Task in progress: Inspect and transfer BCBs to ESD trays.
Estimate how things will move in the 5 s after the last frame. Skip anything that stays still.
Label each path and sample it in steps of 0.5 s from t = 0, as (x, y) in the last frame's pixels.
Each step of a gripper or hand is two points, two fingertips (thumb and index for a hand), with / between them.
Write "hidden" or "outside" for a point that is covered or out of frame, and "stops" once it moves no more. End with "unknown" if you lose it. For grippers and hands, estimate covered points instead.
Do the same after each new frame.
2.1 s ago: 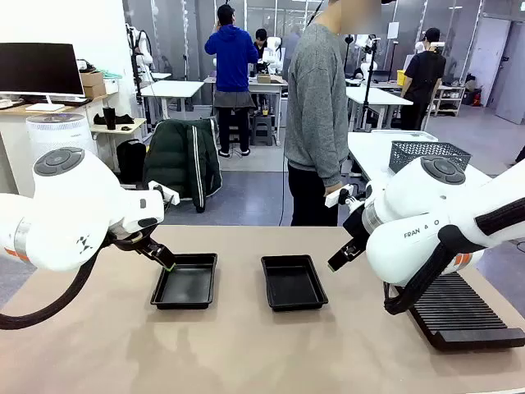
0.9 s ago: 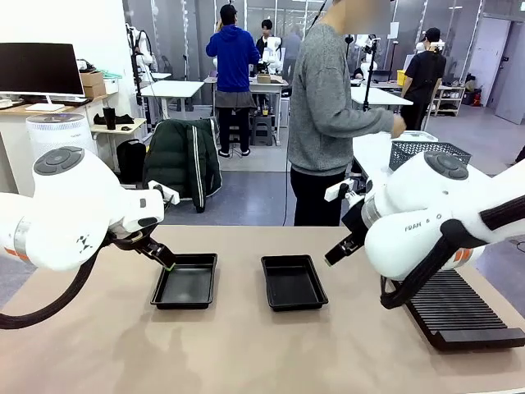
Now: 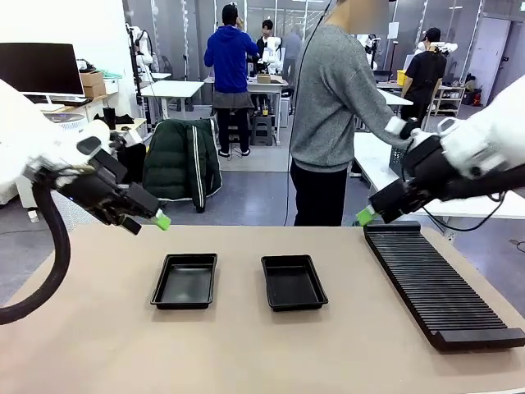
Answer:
green circuit board: hidden hidden (437, 152) (414, 120) (399, 114) stops
hand on the left: (427, 148)/(430, 154) (428, 155)/(433, 159) (442, 149)/(449, 148) (421, 116)/(425, 118) (405, 111)/(407, 115) (403, 108)/(407, 112) (382, 122)/(386, 126) (394, 113)/(398, 117) (401, 110)/(406, 114) stops
hand on the right: outside outside outside outside outside (397, 105)/(409, 98) (390, 108)/(406, 96) (393, 108)/(400, 103) (386, 109)/(391, 108) stops
robot's left gripper: (167, 228)/(140, 231) (134, 188)/(114, 206) (92, 159)/(88, 188) (68, 163)/(75, 197) (55, 171)/(68, 206) (47, 169)/(63, 204) stops
robot's right gripper: (384, 220)/(361, 221) (432, 212)/(421, 195) (466, 209)/(472, 176) (481, 211)/(490, 170) (487, 206)/(500, 163) (483, 209)/(495, 167) stops

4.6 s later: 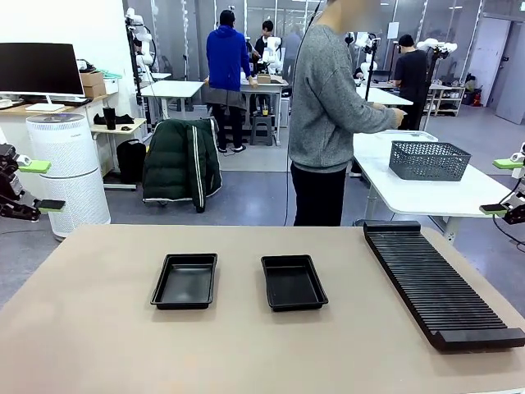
green circuit board: (399, 112) (398, 110) (397, 110) (399, 111) (397, 111) (398, 110) (399, 109) (401, 110) (394, 106) (375, 117) (355, 134)
hand on the left: (400, 111)/(404, 114) (401, 111)/(405, 114) (400, 111)/(404, 115) (406, 109)/(411, 112) (397, 120)/(401, 123) (383, 126)/(385, 130) (380, 127)/(384, 131) (379, 128)/(382, 132) (381, 115)/(385, 118) (367, 118)/(370, 122) (345, 134)/(348, 140)
hand on the right: (385, 109)/(390, 110) (386, 109)/(391, 109) (387, 109)/(393, 108) (385, 109)/(391, 109) (385, 113)/(390, 110) (388, 114)/(392, 111) (389, 114)/(393, 111) (392, 115)/(395, 111) (388, 109)/(393, 106) (379, 115)/(382, 120) (366, 130)/(364, 138)

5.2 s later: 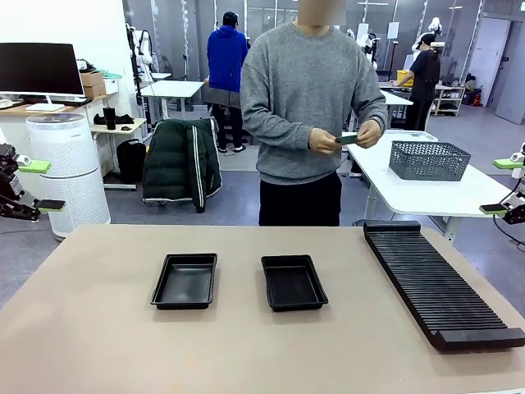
green circuit board: (348, 139) (381, 186) (413, 234) (433, 264) stops
hand on the left: (337, 140)/(340, 146) (319, 153)/(324, 161) (301, 167)/(307, 175) (290, 176)/(297, 184) (284, 175)/(294, 183) (283, 174)/(294, 181) (297, 171)/(304, 178) (310, 169)/(314, 176) (347, 153)/(350, 160) (391, 152)/(396, 155) (426, 152)/(432, 153)
hand on the right: (359, 135)/(355, 142) (389, 179)/(385, 185) (418, 222)/(415, 228) (436, 251)/(433, 258) (436, 236)/(438, 247) (421, 212)/(427, 224) (383, 195)/(387, 204) (346, 178)/(348, 185) (345, 172)/(345, 179) outside outside
robot's right gripper: (484, 209)/(495, 167) (484, 209)/(495, 167) (484, 209)/(495, 167) (484, 209)/(495, 167) (484, 209)/(495, 167) (484, 209)/(495, 167) (485, 208)/(496, 166) (496, 191)/(497, 162) (504, 198)/(513, 198) (494, 190)/(518, 208) (484, 190)/(513, 212)

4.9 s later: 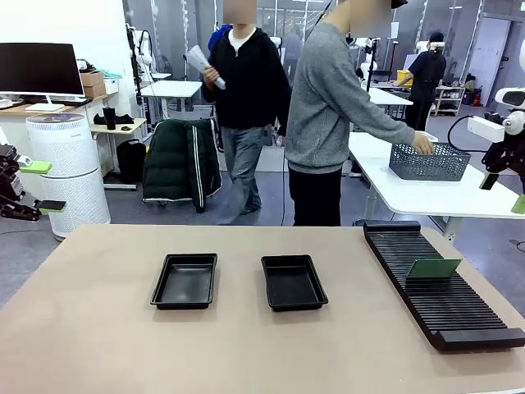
green circuit board: hidden hidden hidden hidden (434, 153) (424, 126) (412, 118) (407, 113) stops
hand on the left: (426, 151)/(432, 152) (425, 156)/(431, 159) (424, 155)/(430, 160) (423, 155)/(429, 160) (432, 152)/(438, 152) (430, 122)/(435, 125) (416, 114)/(421, 117) (414, 107)/(419, 111) (399, 116)/(402, 121) (387, 123)/(390, 128) (391, 120)/(395, 125)
robot's right gripper: (485, 191)/(515, 212) (485, 191)/(514, 213) (474, 198)/(502, 221) (450, 218)/(475, 243) (437, 237)/(460, 263) (431, 245)/(450, 272) (429, 252)/(444, 275) (430, 256)/(441, 273) (432, 261)/(439, 272) (434, 263)/(436, 267) (434, 264)/(434, 264)

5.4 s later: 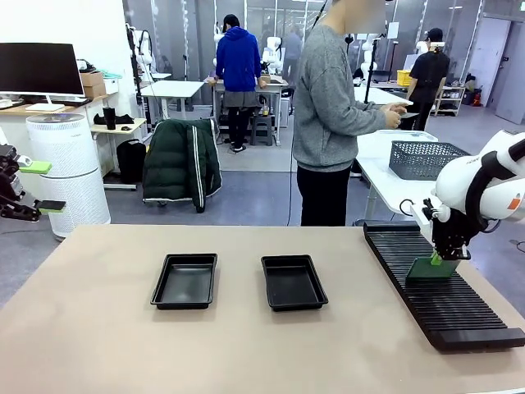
green circuit board: (433, 267) (446, 249) (459, 231) (470, 213) (479, 197) (488, 180) (488, 176) (462, 182) (390, 196) (317, 207) (264, 213)
hand on the left: (397, 115)/(401, 120) (400, 115)/(404, 120) (403, 115)/(407, 119) (405, 116)/(408, 121) (405, 118)/(408, 124) (405, 120)/(408, 127) (406, 114)/(409, 121) (409, 110)/(410, 117) outside outside outside
hand on the right: (399, 111)/(408, 104) (396, 111)/(404, 106) (394, 111)/(400, 108) outside outside outside outside (391, 111)/(397, 107) outside outside outside
robot's right gripper: (434, 263)/(434, 264) (436, 259)/(436, 259) (453, 232)/(453, 232) (476, 195)/(476, 195) (490, 170)/(490, 170) (491, 168)/(491, 168) (491, 168)/(491, 168) (475, 170)/(476, 170) (392, 184)/(392, 184) (323, 196)/(322, 195) (266, 200)/(266, 199)

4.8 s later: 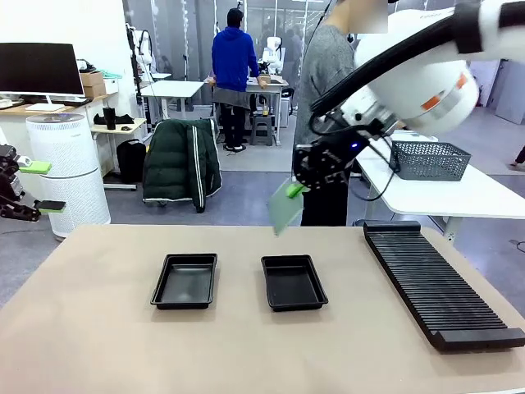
green circuit board: (285, 206) (232, 222) (200, 239) (185, 256) (182, 268) (180, 277) (180, 278) (180, 280) (182, 283) (189, 283) (189, 287)
robot's right gripper: (289, 195)/(288, 195) (241, 210)/(241, 210) (210, 226)/(209, 225) (195, 243)/(194, 242) (189, 258)/(189, 257) (187, 266)/(187, 266) (188, 265)/(188, 265) (188, 268)/(188, 268) (193, 275)/(183, 267) (206, 275)/(182, 261) (212, 267)/(179, 255)

